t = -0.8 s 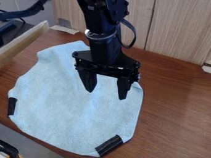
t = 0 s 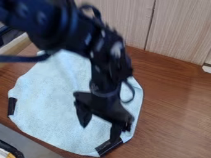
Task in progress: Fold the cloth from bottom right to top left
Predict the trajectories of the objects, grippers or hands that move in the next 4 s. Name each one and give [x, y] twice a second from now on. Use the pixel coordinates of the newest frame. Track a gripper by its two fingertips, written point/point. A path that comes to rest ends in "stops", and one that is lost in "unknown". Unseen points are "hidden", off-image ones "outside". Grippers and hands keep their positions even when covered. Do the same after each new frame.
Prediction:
light blue cloth: [76, 100] [76, 100] [75, 100] [75, 96] [73, 87] [70, 82] [68, 81] stops
black robot gripper: [84, 128]/[113, 143] [93, 139]/[111, 147] [103, 149]/[110, 152] [104, 136]/[109, 137] [101, 104]/[105, 104] [89, 79]/[92, 78] [78, 71]/[84, 71] [72, 70]/[86, 73] [66, 70]/[88, 76]

